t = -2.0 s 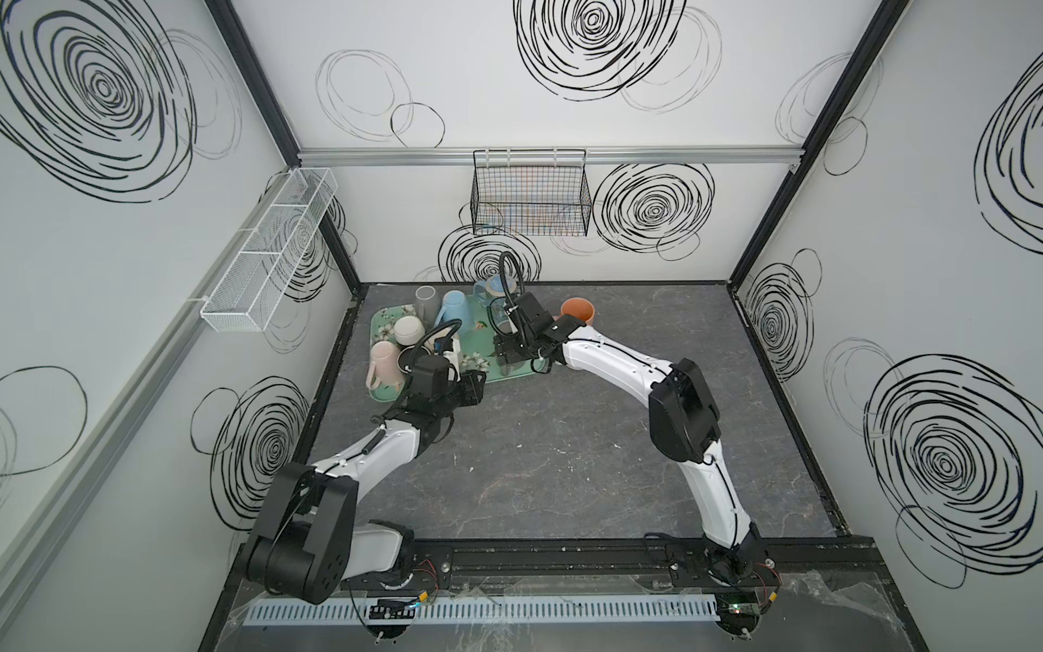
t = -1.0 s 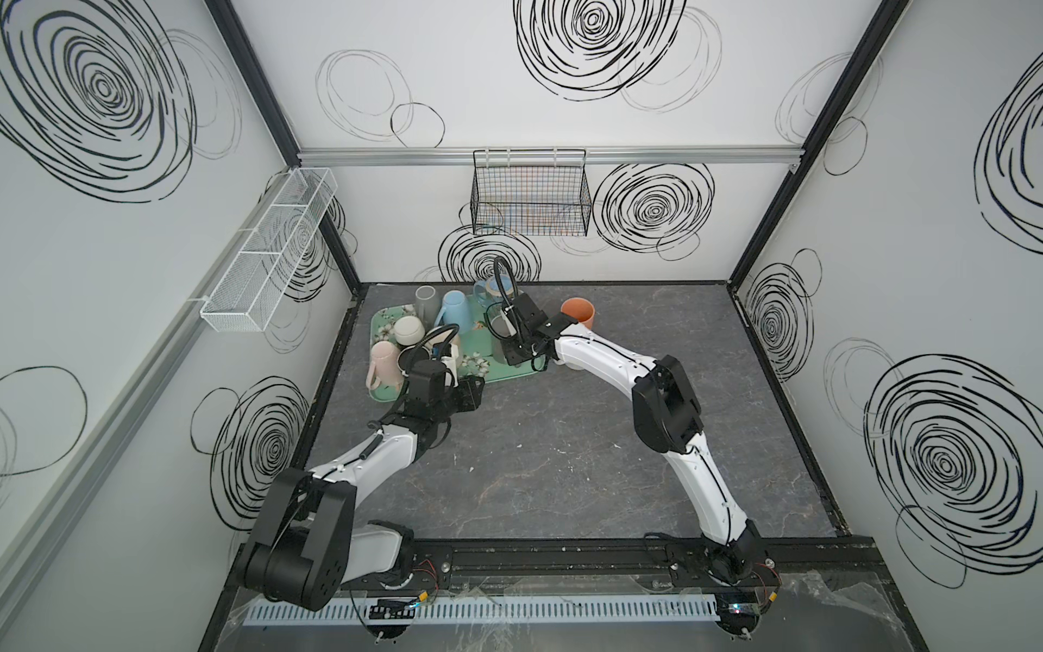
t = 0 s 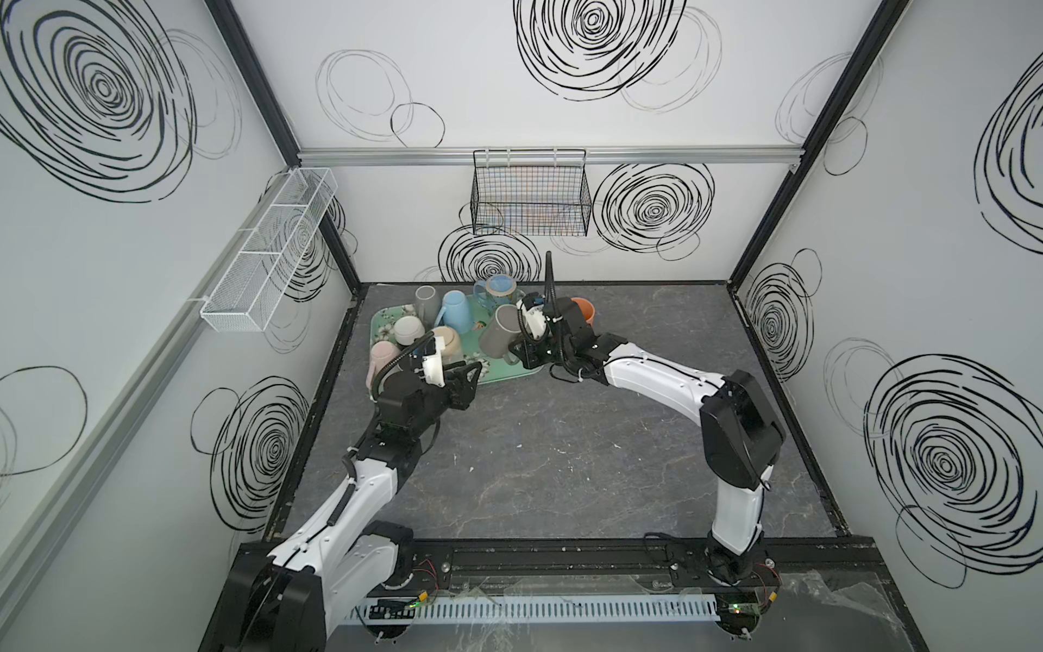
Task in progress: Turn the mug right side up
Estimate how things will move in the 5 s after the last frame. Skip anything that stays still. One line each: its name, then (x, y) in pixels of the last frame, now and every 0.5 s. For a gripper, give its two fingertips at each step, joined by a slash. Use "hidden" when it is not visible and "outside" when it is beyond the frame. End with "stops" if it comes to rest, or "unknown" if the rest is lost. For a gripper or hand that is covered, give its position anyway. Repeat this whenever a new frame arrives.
grey mug: (500, 331) (516, 306) (540, 302) (542, 309) (540, 314) (539, 315) (544, 313) (562, 315) (605, 319) (630, 346) (632, 370)
robot's left gripper: (466, 364)/(481, 365) (481, 354)/(500, 363) (503, 344)/(522, 363) (519, 332)/(535, 353) (535, 332)/(545, 352) (546, 339)/(549, 348) (544, 337)/(545, 341) (550, 336)/(553, 339) (587, 339)/(591, 343) (620, 352)/(623, 357) (595, 401)/(598, 405)
robot's right gripper: (511, 347)/(515, 346) (525, 329)/(528, 328) (552, 329)/(554, 326) (558, 338)/(559, 334) (557, 342)/(557, 338) (554, 342)/(554, 338) (553, 341)/(557, 325) (575, 338)/(588, 317) (612, 336)/(634, 324) (644, 374)/(671, 370) (656, 383)/(682, 377)

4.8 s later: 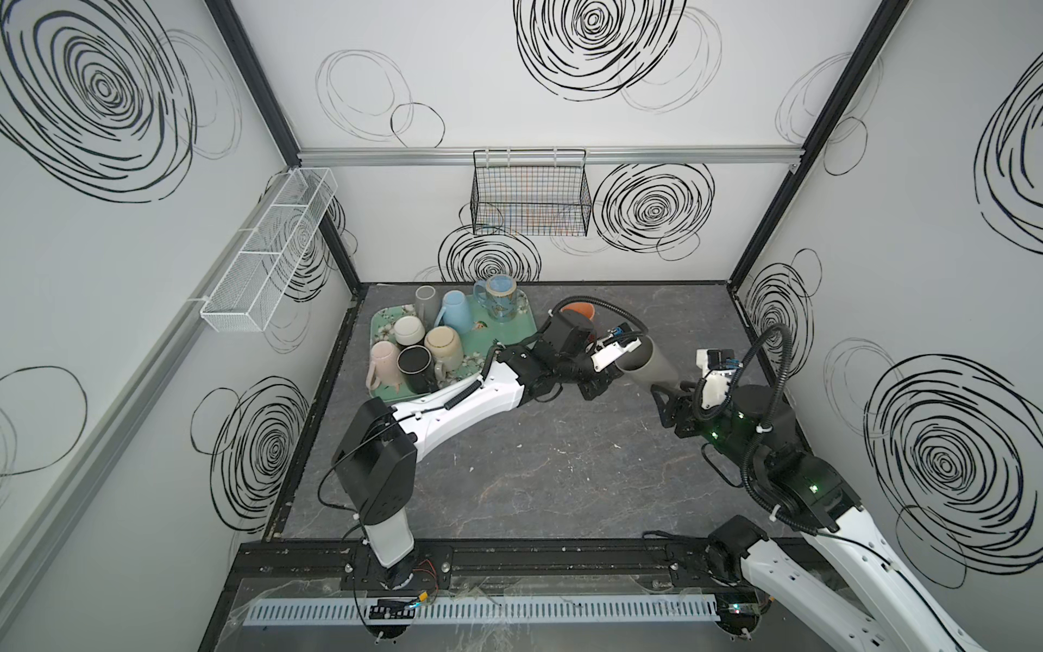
grey mug: (645, 362) (612, 383) (595, 389) (591, 384) (589, 381) stops
robot's left gripper: (620, 369)/(623, 374) (581, 406)/(583, 410) (574, 393)/(576, 397) (567, 381)/(569, 385) (559, 373)/(566, 387) (549, 354)/(558, 368) (466, 342)/(487, 352) (390, 354)/(410, 347) (373, 389)/(389, 377) (375, 399)/(390, 386) (377, 399)/(392, 386)
robot's right gripper: (650, 387)/(678, 383) (654, 382)/(681, 379) (647, 380)/(675, 381) (648, 375)/(674, 378) (647, 373)/(672, 376) (642, 372)/(665, 375) (595, 368)/(617, 367) (513, 362)/(533, 355) (443, 379)/(461, 366) (427, 385)/(445, 371) (431, 379)/(437, 373)

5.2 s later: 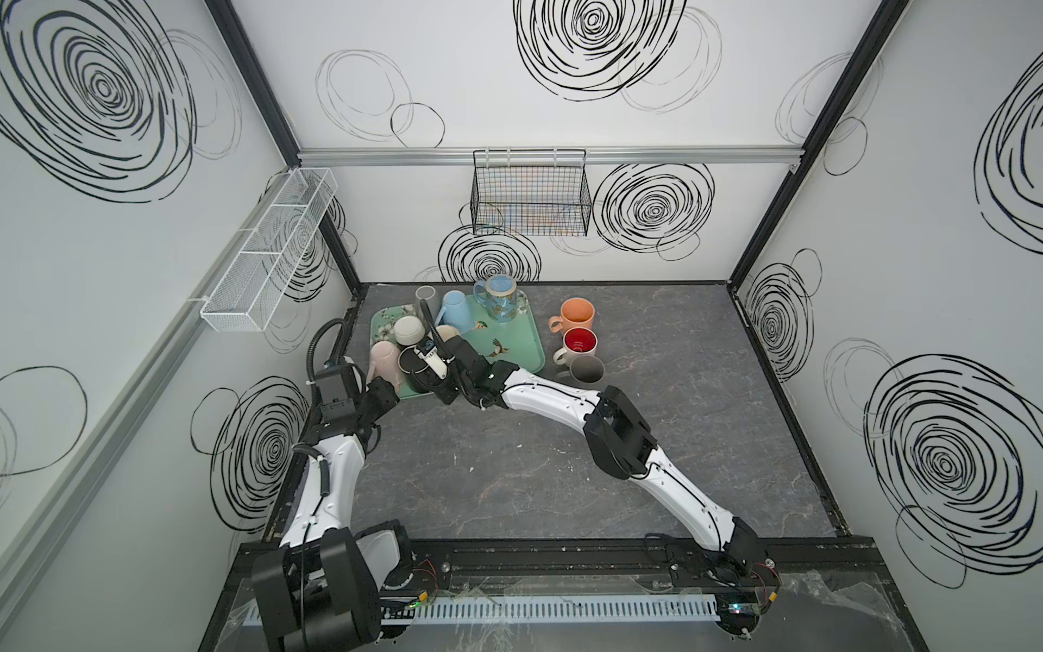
black mug: (420, 370) (426, 371) (442, 355) (491, 308) (533, 294) (550, 291) (566, 284) (578, 279) (590, 281) (606, 291) (613, 289)
robot's left gripper: (377, 399)/(392, 386) (377, 394)/(392, 382) (387, 378)/(401, 368) (466, 360)/(480, 357) (520, 343)/(531, 339) (556, 320)/(563, 318) (569, 313)/(571, 310) (582, 308)/(584, 307) (594, 311)/(596, 311) (598, 318)/(601, 319) (598, 309)/(602, 311)
robot's right gripper: (431, 380)/(435, 376) (439, 382)/(443, 378) (453, 369)/(457, 365) (508, 325)/(512, 323) (552, 311)/(555, 310) (570, 313)/(572, 313) (582, 310)/(583, 309) (590, 305)/(591, 304) (595, 309)/(599, 308) (607, 316)/(618, 317) (636, 319)/(651, 321)

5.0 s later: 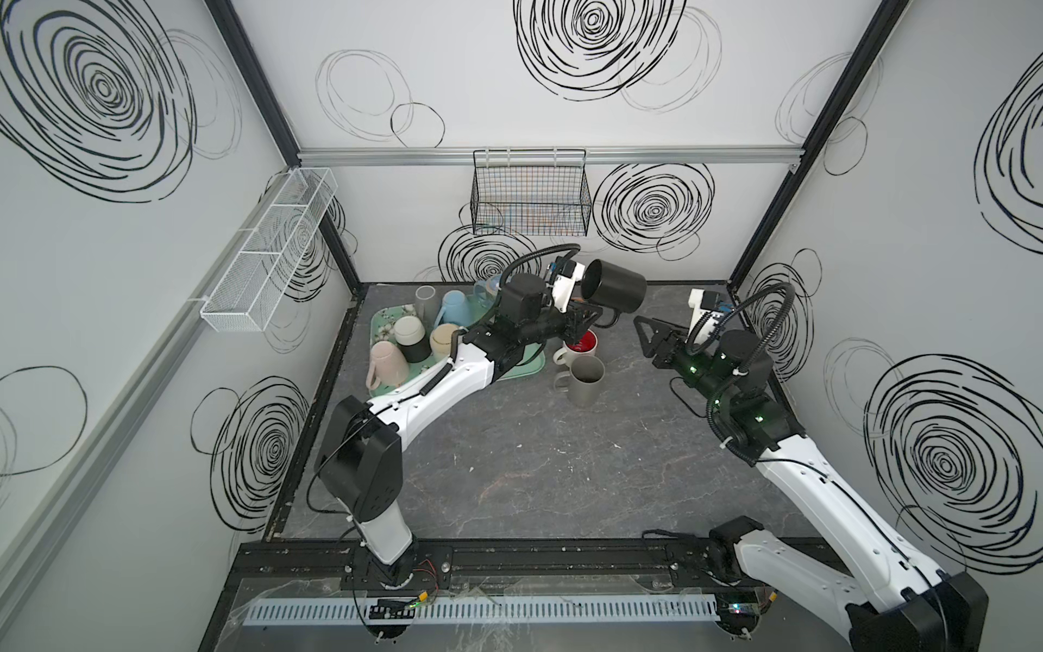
black mug: (613, 289) (633, 298) (636, 311) (646, 347) (651, 382) (645, 361) (634, 344) stops
robot's left gripper: (598, 309)/(602, 311) (620, 308)/(624, 312) (618, 313)/(621, 317) (630, 345)/(631, 350) (633, 375)/(634, 380) (625, 351)/(627, 356) (617, 330)/(618, 335) (614, 336)/(616, 341) (615, 329)/(617, 338) (613, 323)/(618, 341) (599, 277)/(614, 301)
robot's right gripper: (636, 319)/(651, 321) (686, 321)/(705, 326) (670, 346)/(689, 353) (687, 347)/(707, 356) (703, 355)/(723, 365) (700, 356)/(720, 366) (694, 359)/(712, 369) (691, 357)/(708, 367) (688, 357)/(705, 367) (687, 356)/(704, 366) (650, 340)/(669, 345)

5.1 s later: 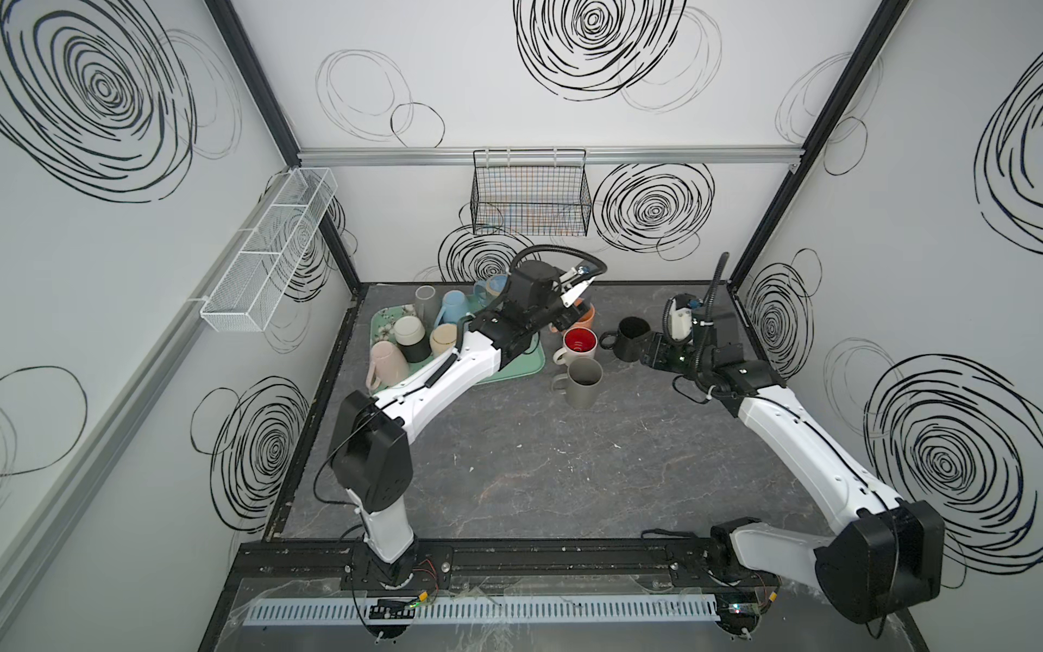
robot's left gripper: (569, 275)/(587, 296) (427, 296)/(452, 294) (416, 322)/(437, 314) (428, 319)/(446, 312) (433, 320)/(451, 313) (429, 321)/(448, 315) (423, 332)/(443, 326) (418, 333)/(439, 326) (418, 338)/(438, 331) (418, 346)/(439, 339) (419, 349)/(440, 342)
robot's right gripper: (631, 343)/(650, 346) (545, 341)/(564, 338) (457, 354)/(477, 346) (454, 363)/(474, 354) (452, 369)/(474, 358) (473, 369)/(482, 364) (465, 352)/(480, 343) (471, 363)/(481, 356) (472, 361)/(481, 355) (470, 359)/(481, 352) (472, 353)/(475, 351)

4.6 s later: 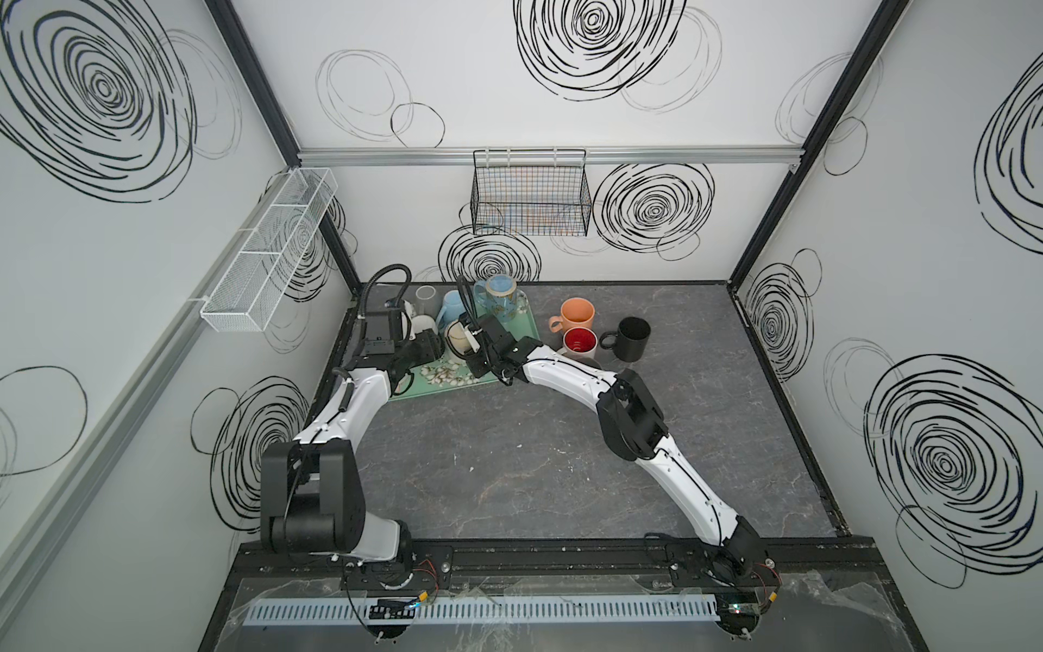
cream and peach mug: (463, 341) (468, 341) (474, 333) (482, 315) (482, 300) (477, 289) (476, 287) (477, 290) (477, 308) (476, 325) (470, 333)
robot's left gripper: (418, 347)/(439, 341) (420, 353)/(441, 346) (425, 356)/(446, 349) (458, 357)/(472, 348) (472, 340)/(477, 332) (478, 324)/(480, 316) (483, 315)/(483, 311) (482, 318)/(482, 314) (480, 334)/(481, 330) (479, 354)/(481, 349) (471, 356)/(473, 351)
robot's right gripper: (470, 357)/(479, 350) (472, 353)/(476, 351) (490, 349)/(494, 347) (499, 330)/(502, 330) (492, 311)/(495, 311) (487, 309)/(489, 310) (485, 306)/(487, 307) (488, 309)/(494, 310) (495, 328)/(507, 323) (489, 377)/(499, 358) (484, 368)/(489, 354)

